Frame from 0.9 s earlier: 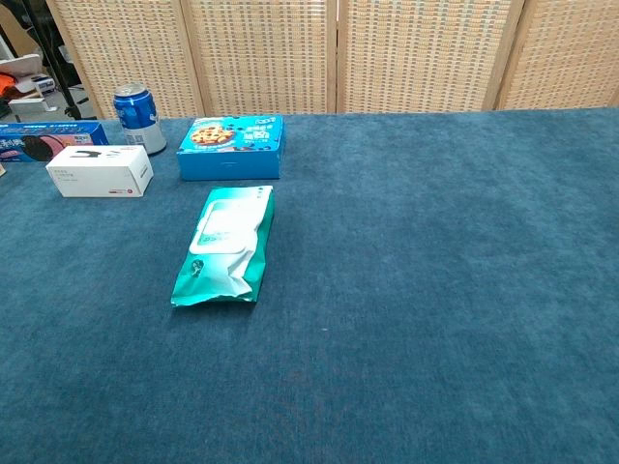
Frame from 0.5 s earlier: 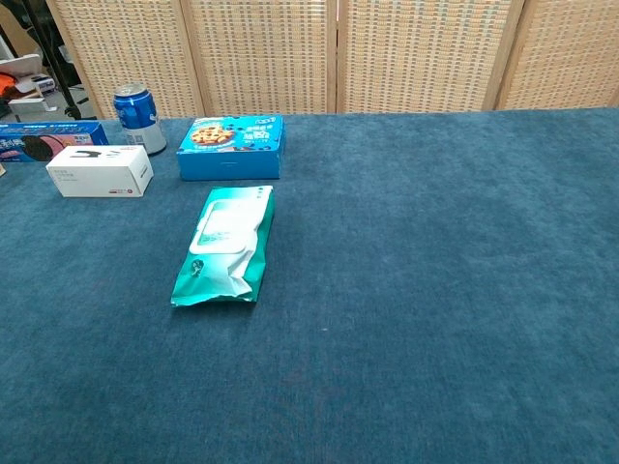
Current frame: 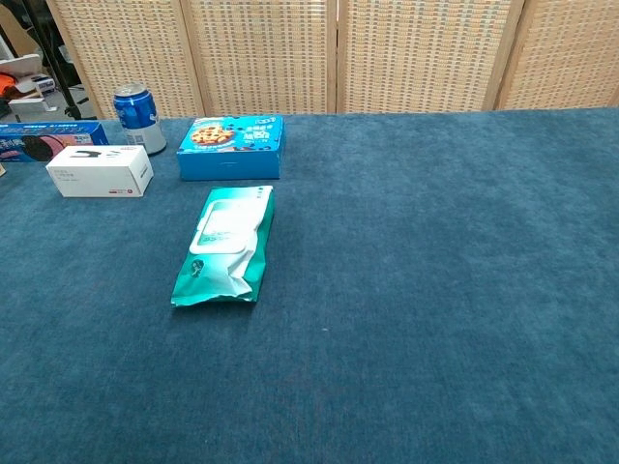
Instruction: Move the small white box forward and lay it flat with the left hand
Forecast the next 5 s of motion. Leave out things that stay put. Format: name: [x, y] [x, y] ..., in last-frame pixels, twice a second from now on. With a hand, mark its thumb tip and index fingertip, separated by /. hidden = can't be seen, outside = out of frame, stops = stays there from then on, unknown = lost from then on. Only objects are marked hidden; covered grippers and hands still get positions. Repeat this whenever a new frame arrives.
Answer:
small white box: [100, 171] [100, 171] [100, 171] [96, 178] [79, 157] [37, 170] [5, 198] [4, 245] [5, 256] [4, 257] [12, 226]
left robot hand: outside [48, 160]/[88, 87] [90, 188]/[127, 125] [106, 196]/[130, 153] [64, 162]/[90, 117] [11, 173]/[51, 126] outside [0, 255]/[15, 209] [0, 253]/[40, 181] [0, 272]/[45, 238] [11, 242]/[43, 199]

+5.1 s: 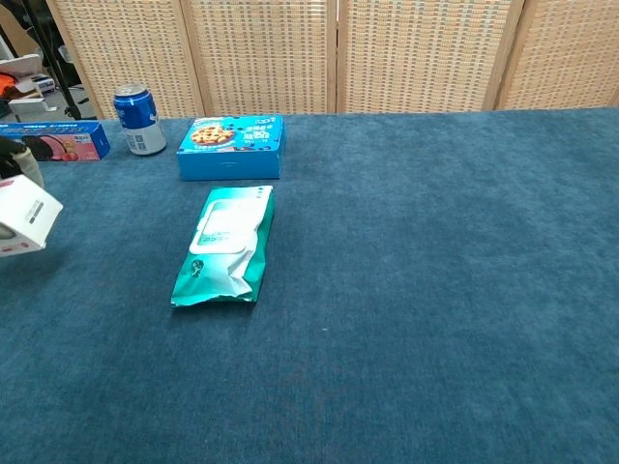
small white box: [14, 218] [40, 187] [71, 220] [72, 221] [65, 227] [64, 228] [62, 228] [59, 220] [71, 184] [79, 212] [80, 255]
left robot hand: [14, 234]/[43, 188] [34, 180]/[55, 132] [48, 206]/[76, 155] [29, 223]/[63, 125] [4, 222]/[50, 114] [0, 208]/[84, 125] [12, 231]/[95, 153] [19, 226]/[68, 174] [31, 200]/[56, 139] [39, 232]/[60, 172] [38, 258]/[70, 177]

